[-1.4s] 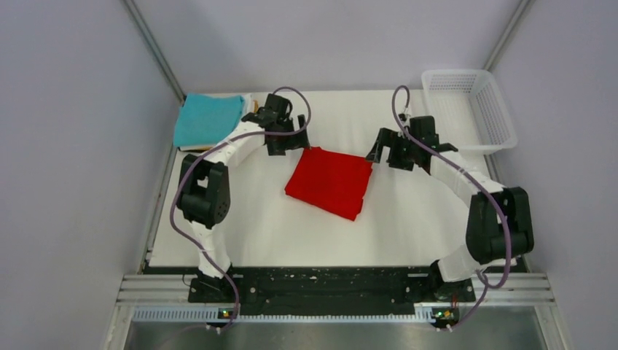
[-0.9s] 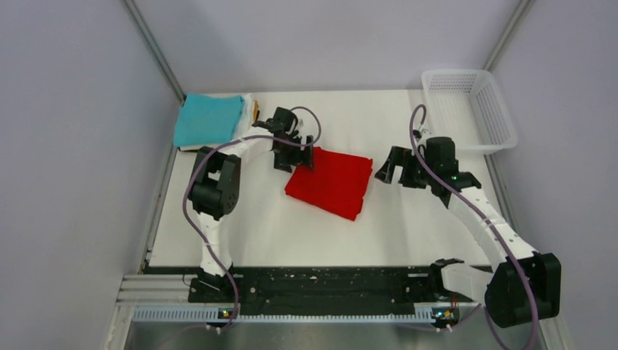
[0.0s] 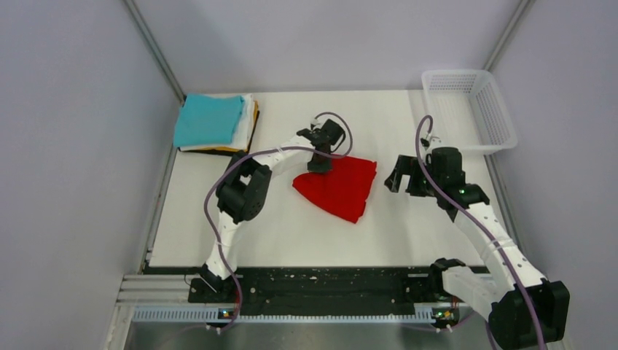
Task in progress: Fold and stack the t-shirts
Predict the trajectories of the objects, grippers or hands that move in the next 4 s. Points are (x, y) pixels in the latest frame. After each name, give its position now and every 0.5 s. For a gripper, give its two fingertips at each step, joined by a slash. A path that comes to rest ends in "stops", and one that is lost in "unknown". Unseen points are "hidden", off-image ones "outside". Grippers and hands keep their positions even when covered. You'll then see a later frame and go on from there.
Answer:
red folded t-shirt: (339, 186) (300, 169) (266, 143) (240, 117) (224, 107) (212, 111) (207, 119) stops
robot's left gripper: (318, 173)/(319, 173) (279, 159)/(280, 159) (248, 125)/(249, 125) (234, 96)/(235, 97) (217, 84)/(218, 85) (200, 92)/(201, 92) (170, 104)/(196, 104) (185, 110)/(210, 102) (244, 191)/(268, 182)
robot's right gripper: (387, 182)/(412, 185) (388, 183)/(414, 186) (390, 182)/(416, 186) (392, 182)/(418, 185) (393, 183)/(420, 187) (397, 187)/(425, 192) (400, 188)/(428, 193) (402, 180)/(430, 186) (405, 187)/(431, 196)

